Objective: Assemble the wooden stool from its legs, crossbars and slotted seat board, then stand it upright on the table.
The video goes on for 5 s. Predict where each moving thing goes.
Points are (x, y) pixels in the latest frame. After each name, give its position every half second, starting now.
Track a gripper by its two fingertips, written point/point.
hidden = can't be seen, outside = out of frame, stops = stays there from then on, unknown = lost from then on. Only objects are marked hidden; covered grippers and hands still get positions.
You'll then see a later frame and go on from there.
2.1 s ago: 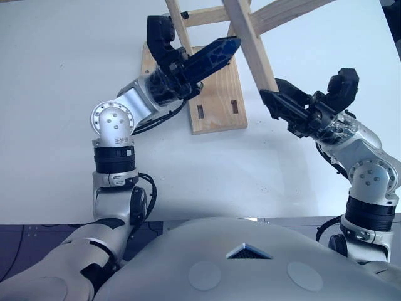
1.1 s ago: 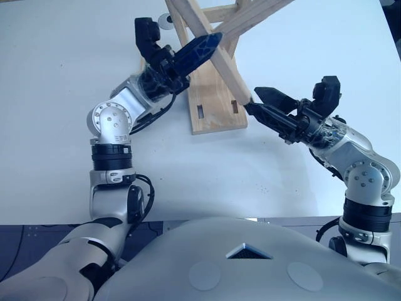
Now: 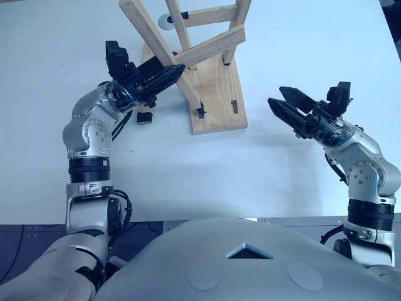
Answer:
wooden leg with crossbar: (178, 51) (190, 63) (199, 71) (191, 81) (187, 79) stops
slotted wooden leg: (147, 82) (147, 82) (147, 82) (147, 82) (147, 82) (140, 74) (105, 34) hidden hidden hidden hidden
left gripper: (185, 65)/(175, 53) (199, 82)/(189, 64) (206, 91)/(197, 71) (194, 103)/(185, 83) (168, 112)/(158, 95) (146, 87)/(132, 96) (114, 43)/(94, 48) outside (190, 0)/(180, 0) (204, 0)/(195, 0) (213, 0)/(203, 0)
right gripper: (268, 98)/(279, 88) (266, 101)/(278, 90) (266, 104)/(279, 92) (265, 107)/(277, 96) (265, 108)/(277, 98) (266, 108)/(280, 99) (271, 101)/(286, 93) (286, 77)/(301, 71) outside outside outside

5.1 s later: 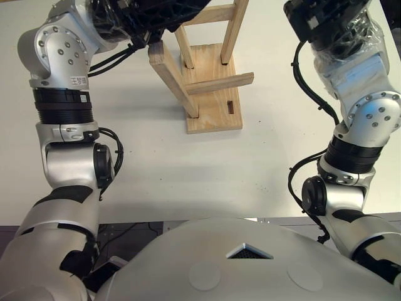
slotted wooden seat board: (211, 88) (211, 88) (211, 88) (211, 89) (212, 94) (212, 100) (210, 101) (208, 101) (212, 97) (229, 86) (230, 81)
wooden leg with crossbar: (187, 79) (187, 79) (187, 79) (188, 80) (187, 86) (185, 93) (185, 93) (184, 93) (188, 93) (224, 79) (243, 69)
slotted wooden leg: hidden (274, 11) (279, 30) (283, 54) (284, 72) (284, 85) (277, 84) (268, 83) (267, 77) (297, 51) (300, 42)
wooden leg pair joined by crossbar: (206, 18) (206, 18) (206, 18) (206, 18) (209, 22) (213, 29) (210, 29) (205, 29) (202, 26) (215, 15) (214, 15)
left gripper: (214, 0)/(204, 0) (180, 33)/(170, 14) (177, 88)/(166, 56) (191, 104)/(185, 79) (192, 106)/(190, 85) (189, 114)/(190, 93) (189, 115)/(189, 93) (188, 116)/(188, 94) (194, 115)/(193, 94) (230, 100)/(223, 81) (236, 93)/(226, 74)
right gripper: outside (289, 0)/(302, 0) (272, 33)/(281, 29) (259, 68)/(266, 58) (258, 91)/(262, 75) (257, 110)/(258, 89) (251, 110)/(250, 89) (245, 110)/(243, 89) (247, 107)/(247, 85) (269, 103)/(282, 78) (246, 117)/(262, 98)

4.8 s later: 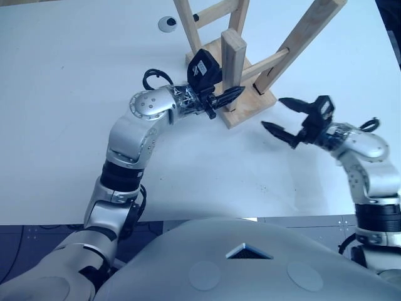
slotted wooden seat board: (230, 81) (231, 81) (214, 93) (222, 103) (220, 117) (221, 121) (224, 114) (223, 114) (223, 113) (222, 113) hidden
wooden leg with crossbar: (241, 69) (245, 70) (246, 78) (277, 85) (283, 65) (277, 49) (264, 43) (263, 43) (263, 43) (259, 37) (248, 21)
slotted wooden leg: (299, 41) (303, 42) (281, 33) (293, 39) (278, 46) (260, 61) (247, 78) (247, 78) (247, 78) (247, 78) hidden
wooden leg pair joined by crossbar: (214, 14) (214, 15) (177, 33) (194, 45) (189, 46) (184, 45) (179, 41) (179, 41) (179, 41) (179, 36) (180, 25)
left gripper: (245, 87)/(236, 70) (224, 102)/(212, 79) (175, 86)/(169, 63) (185, 100)/(180, 88) (181, 103)/(177, 94) (180, 97)/(176, 94) (181, 92)/(176, 92) (181, 104)/(176, 98) (181, 117)/(175, 105) (181, 125)/(175, 108) outside
right gripper: (261, 122)/(278, 99) (222, 109)/(238, 95) (223, 116)/(232, 108) (244, 125)/(252, 117) (252, 121)/(259, 114) (256, 104)/(261, 102) (256, 87)/(259, 89) (254, 102)/(260, 96) (253, 117)/(260, 102) (252, 126)/(261, 107) outside

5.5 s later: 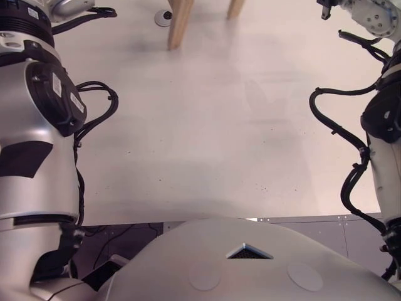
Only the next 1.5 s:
wooden leg with crossbar: (237, 6) hidden (224, 1) (224, 1)
wooden leg pair joined by crossbar: (180, 14) (166, 6) (177, 8) (177, 8)

